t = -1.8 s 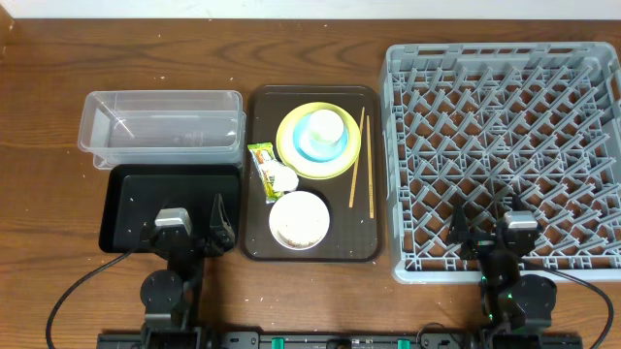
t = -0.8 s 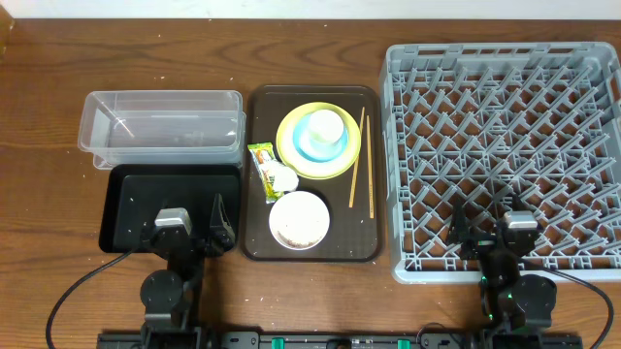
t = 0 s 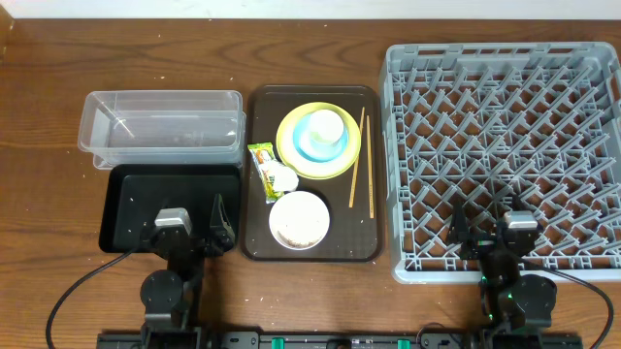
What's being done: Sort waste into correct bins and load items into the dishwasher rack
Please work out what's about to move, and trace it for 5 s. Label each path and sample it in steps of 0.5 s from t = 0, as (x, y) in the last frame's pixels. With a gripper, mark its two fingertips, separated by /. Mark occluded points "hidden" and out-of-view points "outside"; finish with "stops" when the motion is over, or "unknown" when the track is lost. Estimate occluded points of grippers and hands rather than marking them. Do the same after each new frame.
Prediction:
robot's left gripper: (169, 201)/(217, 196) (169, 201)/(217, 196) (169, 201)/(217, 196) (169, 201)/(217, 196) (171, 201)/(219, 196) (156, 203)/(211, 197) (222, 155)/(223, 155) (254, 147)/(274, 139) (267, 163)/(285, 156) (278, 174)/(296, 166) (279, 176)/(295, 168)

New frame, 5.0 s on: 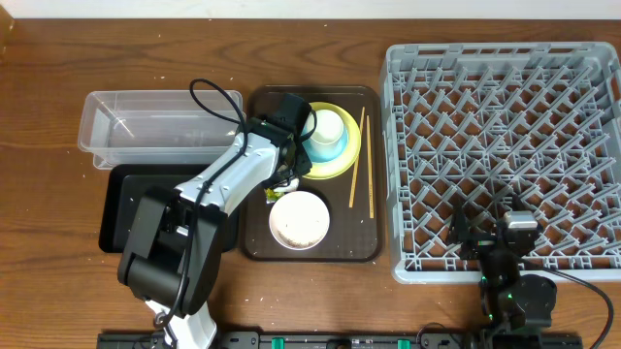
crumpled white napkin: (281, 178) (281, 178) (280, 173) hidden hidden hidden hidden hidden (193, 132) stops
robot's left gripper: (279, 176)/(295, 168) (286, 173)/(289, 171) (286, 163)/(286, 163) (238, 132)/(239, 131) (194, 118)/(196, 116) (196, 131)/(210, 119) (205, 159)/(207, 157) (243, 188)/(250, 185) (252, 182)/(264, 180) (256, 186)/(268, 183) (257, 184)/(270, 181)

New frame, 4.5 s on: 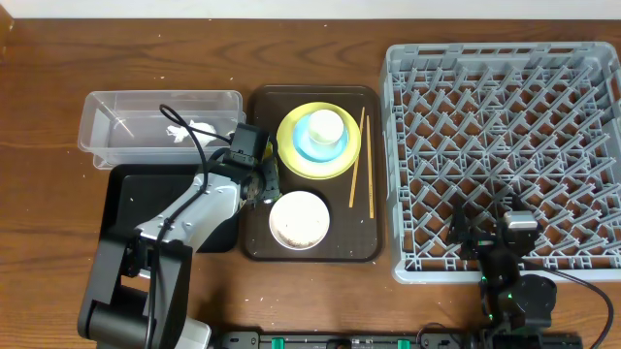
yellow-green snack wrapper: (266, 173) (268, 172) (270, 167) (246, 134) (195, 106) (177, 128) (177, 145) stops
robot's left gripper: (256, 186)/(268, 183) (257, 184)/(270, 181) (264, 181)/(265, 181) (248, 134)/(249, 134) (191, 115)/(192, 115) (171, 126)/(188, 109) (261, 158)/(262, 158) (318, 235)/(319, 235) (327, 225)/(335, 227) (322, 220)/(332, 223) (307, 210)/(318, 212)

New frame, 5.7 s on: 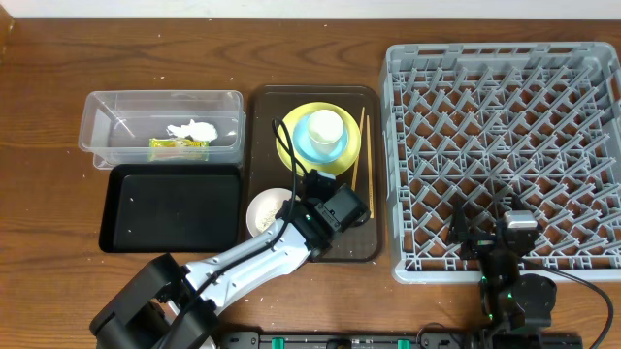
white bowl: (277, 216) (276, 216) (275, 216) (274, 215) (273, 206) (248, 191) (206, 185) (180, 192) (182, 175) (179, 174) (170, 180)
rice and food scraps: (278, 219) (277, 219) (276, 218) (275, 218) (274, 209) (249, 194) (207, 189) (178, 202) (178, 190) hidden (161, 213)
robot's left gripper: (293, 211)/(308, 214) (297, 218)/(311, 222) (294, 217)/(303, 218) (297, 219)/(302, 220) (300, 216)/(302, 216) (273, 189)/(275, 189) (234, 180)/(236, 180) (193, 173)/(193, 172) (186, 161)/(186, 160) (181, 161)/(181, 160) (165, 164)/(165, 164)

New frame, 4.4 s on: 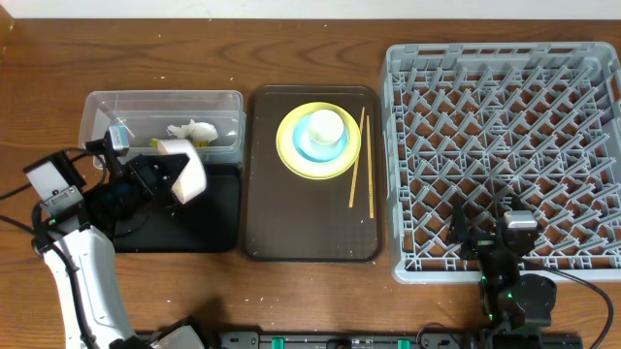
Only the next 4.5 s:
white bowl: (182, 172) (169, 179) (177, 182) (185, 185) (188, 186) (206, 191) (224, 196) (255, 199) (290, 201) (295, 200)
robot's left gripper: (185, 158)/(185, 158) (163, 164)/(163, 164) (168, 166)/(168, 166) (174, 169)/(173, 168) (174, 169)/(173, 168) (176, 169)/(176, 168) (226, 180)/(227, 179) (302, 193)/(303, 193) (318, 199)/(319, 199) (307, 198)/(324, 198)

